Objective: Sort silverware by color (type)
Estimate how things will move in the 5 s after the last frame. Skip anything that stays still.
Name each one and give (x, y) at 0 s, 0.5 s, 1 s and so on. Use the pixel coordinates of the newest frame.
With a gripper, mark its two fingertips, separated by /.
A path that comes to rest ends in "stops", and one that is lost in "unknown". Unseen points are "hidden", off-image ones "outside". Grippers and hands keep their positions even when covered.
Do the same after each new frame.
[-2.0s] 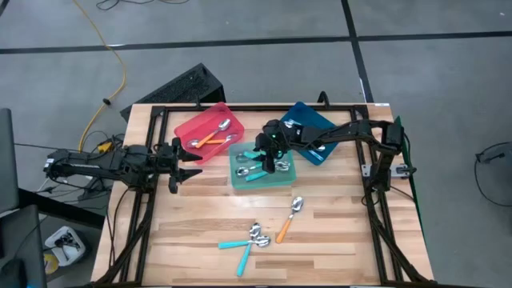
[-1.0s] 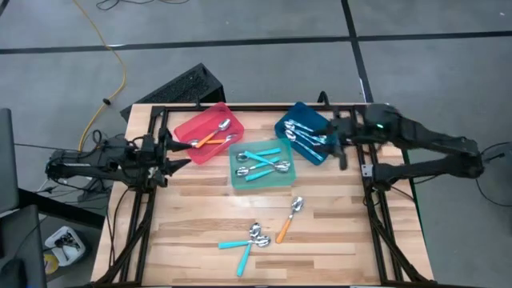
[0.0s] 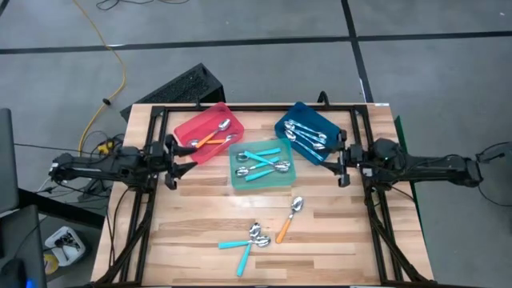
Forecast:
robot's right gripper: (316, 162)/(316, 151) (316, 161)/(316, 150) (315, 161)/(315, 150) (315, 161)/(315, 150) (315, 162)/(314, 151) (315, 162)/(314, 152) (315, 162)/(314, 152) (315, 162)/(314, 152) (315, 162)/(314, 152) (311, 163)/(311, 154) (304, 165)/(304, 156)

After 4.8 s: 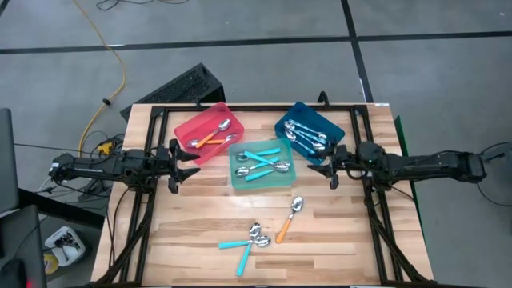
robot's left gripper: (200, 158)/(201, 169) (200, 158)/(201, 169) (200, 157)/(201, 168) (200, 157)/(201, 168) (200, 157)/(201, 168) (200, 157)/(200, 167) (201, 163)/(198, 173) (209, 174)/(205, 186) stops
robot's right gripper: (307, 165)/(307, 156) (302, 165)/(302, 156) (301, 164)/(301, 155) (301, 164)/(301, 155) (301, 164)/(301, 155) (302, 160)/(302, 152) (292, 176)/(290, 165) (282, 206)/(279, 195) (286, 230)/(279, 217) (288, 229)/(279, 218) (293, 232)/(284, 222)

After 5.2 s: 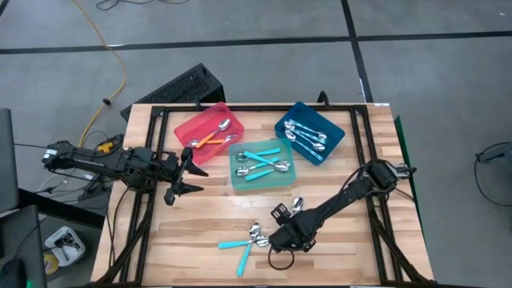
orange-handled spoon: (290, 219) (290, 219) hidden hidden hidden (233, 166) (220, 128) (218, 128) (216, 127) (217, 131) (218, 137)
robot's left gripper: (208, 176)/(204, 188) (208, 176)/(204, 188) (208, 177)/(204, 189) (208, 177)/(204, 189) (204, 174)/(200, 187) (187, 161)/(183, 174) stops
robot's right gripper: (293, 232)/(284, 222) (294, 233)/(286, 224) (291, 228)/(288, 224) (285, 225)/(283, 223) (265, 208)/(264, 205) (224, 169)/(224, 166) (210, 123)/(211, 120) (205, 117)/(206, 115) (207, 126)/(208, 123) (211, 128)/(212, 125) (211, 132)/(213, 123)

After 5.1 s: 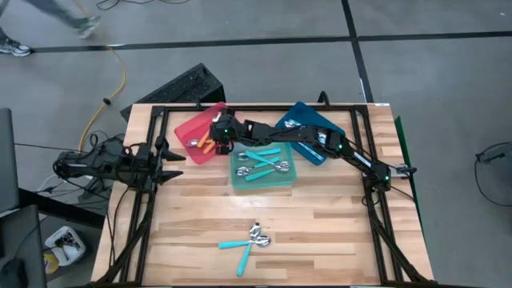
turquoise-handled spoon: (248, 249) (248, 249) (248, 249) (248, 249) (248, 249) (248, 249) (248, 249) (248, 251) (243, 252) (231, 238) (228, 218)
turquoise-handled spoon: (244, 243) (244, 243) (244, 243) (244, 243) (244, 243) (244, 243) (244, 243) (243, 244) (238, 244) (234, 234) (234, 234)
robot's right gripper: (212, 133)/(214, 123) (233, 132)/(233, 119) (285, 150)/(286, 134) (307, 187)/(310, 172) (276, 223)/(278, 208) (264, 218)/(266, 206) (254, 229)/(255, 217) (255, 233)/(257, 222) (257, 229)/(257, 228) (253, 224)/(253, 224) (249, 214)/(249, 214)

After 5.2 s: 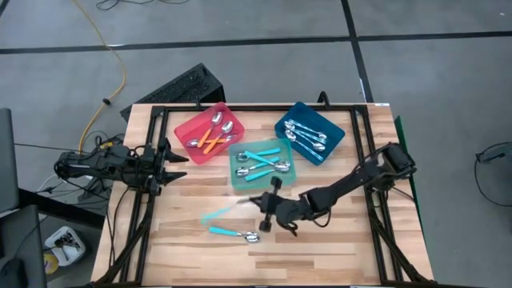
turquoise-handled spoon: (226, 210) (240, 190) (254, 171) (261, 163) (259, 165) (257, 167) stops
robot's right gripper: (249, 200)/(249, 199) (257, 180)/(257, 179) (276, 162)/(276, 162) (290, 158)/(290, 158) (279, 159)/(279, 159) (275, 161)/(275, 161) stops

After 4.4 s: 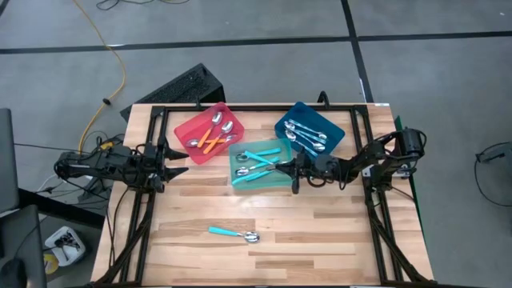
turquoise-handled spoon: (255, 174) (257, 171) (258, 168) (259, 165) (259, 167) stops
robot's right gripper: (276, 167)/(276, 166) (276, 164)/(276, 163) (277, 162)/(277, 162) (279, 159)/(279, 159) (279, 157)/(279, 156) (277, 158)/(280, 153) (273, 156)/(277, 149) (274, 155)/(276, 148) (282, 165)/(283, 157) (283, 167)/(286, 158) (279, 191)/(280, 181)

